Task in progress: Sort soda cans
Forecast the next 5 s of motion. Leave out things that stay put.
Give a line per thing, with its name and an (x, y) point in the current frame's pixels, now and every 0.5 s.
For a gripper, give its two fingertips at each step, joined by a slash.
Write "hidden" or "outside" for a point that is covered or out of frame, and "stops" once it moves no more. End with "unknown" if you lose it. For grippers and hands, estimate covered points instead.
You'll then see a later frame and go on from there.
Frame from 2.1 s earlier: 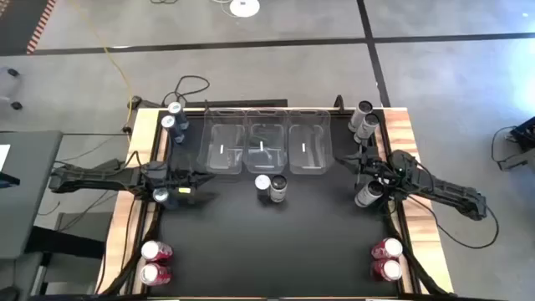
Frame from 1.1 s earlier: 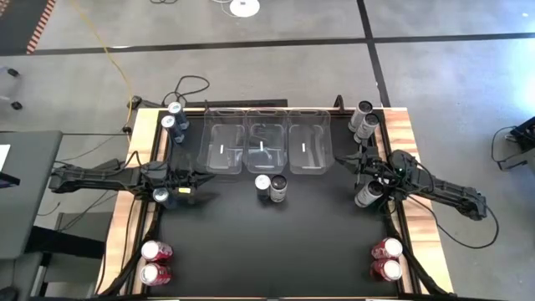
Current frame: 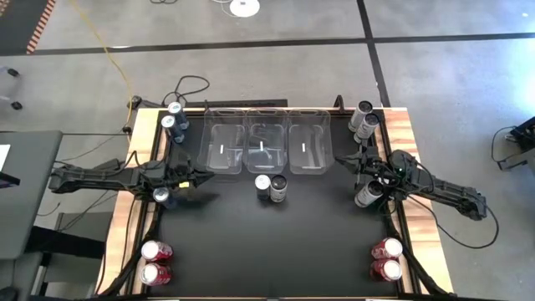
robot's left gripper: (215, 175)/(215, 175) (214, 168)/(214, 168) (206, 157)/(206, 157) (195, 131)/(195, 131) (195, 115)/(195, 115) (198, 106)/(198, 106) (185, 99)/(194, 102) (174, 98)/(194, 105) (170, 98)/(191, 96) (168, 109)/(189, 108) (167, 102)/(186, 96)
robot's right gripper: (336, 159)/(336, 159) (341, 150)/(341, 150) (362, 135)/(362, 135) (359, 126)/(359, 126) (346, 130)/(343, 129) (349, 126)/(344, 122) (345, 123)/(342, 121) (339, 125)/(337, 123) (332, 126)/(332, 125) (331, 127)/(331, 125) (329, 135)/(328, 132)

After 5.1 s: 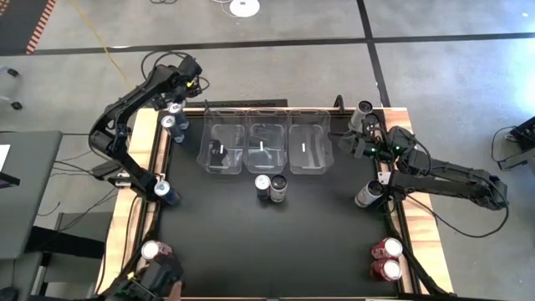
slim blue and silver can: (178, 115) (178, 115) (178, 115) (178, 115) (178, 115) (179, 116) (179, 117) (180, 118) (181, 112) (201, 105) (218, 112)
robot's left gripper: (167, 103)/(186, 96) (180, 110)/(200, 107) (172, 96)/(192, 103) (169, 101)/(189, 105) (168, 106)/(188, 108) (171, 108)/(191, 110) (176, 109)/(195, 113) (174, 110)/(186, 114) (174, 105)/(187, 109) (192, 90)/(204, 97) (213, 104)/(224, 112)
robot's right gripper: (329, 136)/(328, 133) (328, 139)/(327, 136) (327, 140)/(325, 137) (322, 149)/(321, 147) (316, 154)/(317, 152) stops

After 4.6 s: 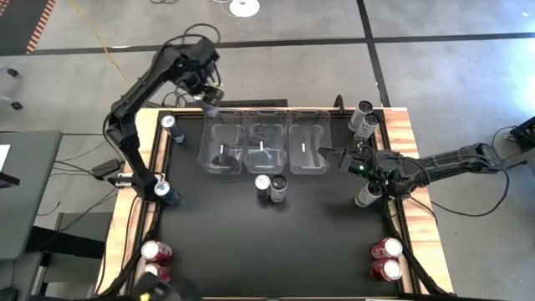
slim blue and silver can: (206, 104) (221, 115) (218, 117) (215, 120) stops
robot's left gripper: (198, 92)/(210, 100) (213, 109)/(224, 117) (212, 114)/(222, 121) (207, 108)/(219, 116) (210, 99)/(224, 110) (180, 101)/(198, 110) (163, 98)/(184, 102) (169, 116)/(190, 115) (173, 130)/(189, 120) (165, 130)/(178, 117) (166, 135)/(178, 122)
robot's right gripper: (319, 150)/(320, 148) (319, 153)/(320, 152) (320, 155)/(320, 153) (319, 153)/(321, 152) (315, 154)/(317, 154) (312, 157)/(314, 157) (312, 157)/(315, 156) (312, 159)/(314, 159) (310, 165)/(313, 162) stops

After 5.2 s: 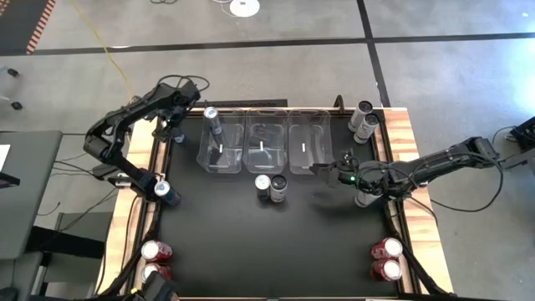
slim blue and silver can: (174, 130) (177, 130) (181, 114) (196, 89) (227, 100) (229, 112) (232, 120) stops
robot's left gripper: (166, 135)/(177, 122) (167, 129)/(176, 122) (174, 111)/(185, 106) (188, 79)/(201, 82) (225, 89)/(233, 99) (233, 101)/(239, 111) (229, 111)/(236, 119) (229, 114)/(236, 123) (227, 111)/(236, 122) (226, 106)/(236, 117) (221, 91)/(234, 103)

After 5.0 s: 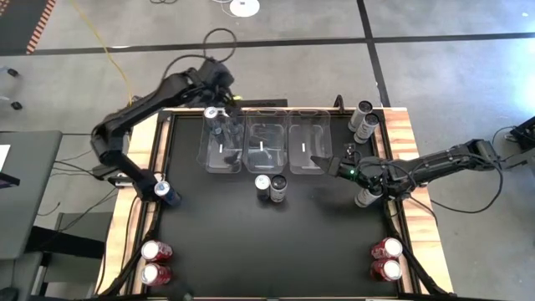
slim blue and silver can: (167, 193) (167, 194) (166, 196) (166, 196) (166, 196) (166, 196) (167, 196) (169, 195) (173, 192) (188, 178) (206, 156)
robot's left gripper: (224, 90)/(236, 101) (189, 132)/(199, 147) (187, 143)/(197, 157) (232, 160)/(233, 179) (209, 178)/(207, 196) (173, 184)/(174, 200) (166, 183)/(164, 199) (160, 182)/(160, 200) (169, 184)/(171, 197) (183, 173)/(187, 185) (196, 152)/(202, 164)

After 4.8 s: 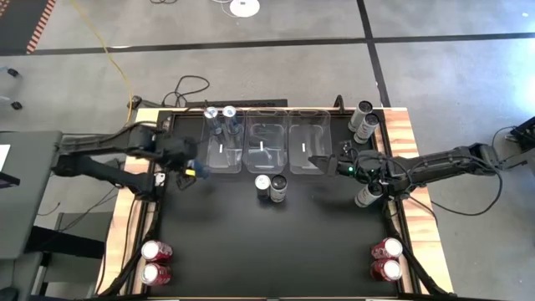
slim blue and silver can: (196, 168) (221, 138) (221, 122) (220, 128) (221, 130) (220, 129) (219, 128) stops
robot's left gripper: (188, 160)/(193, 172) (208, 142)/(213, 154) (204, 115)/(210, 126) (206, 116)/(213, 126) (209, 118)/(217, 127) (210, 117)/(218, 127) (212, 120)/(218, 130) (211, 113)/(218, 126) (206, 113)/(213, 126) (201, 103)/(210, 117) (196, 100)/(206, 113)
robot's right gripper: (308, 158)/(312, 157) (308, 163)/(311, 162) (308, 163)/(312, 162) (308, 162)/(312, 161) (309, 162)/(313, 161) (309, 162)/(313, 161) (309, 164)/(313, 163) (309, 162)/(313, 162) (309, 160)/(313, 160) (309, 152)/(312, 151) (305, 148)/(310, 143)

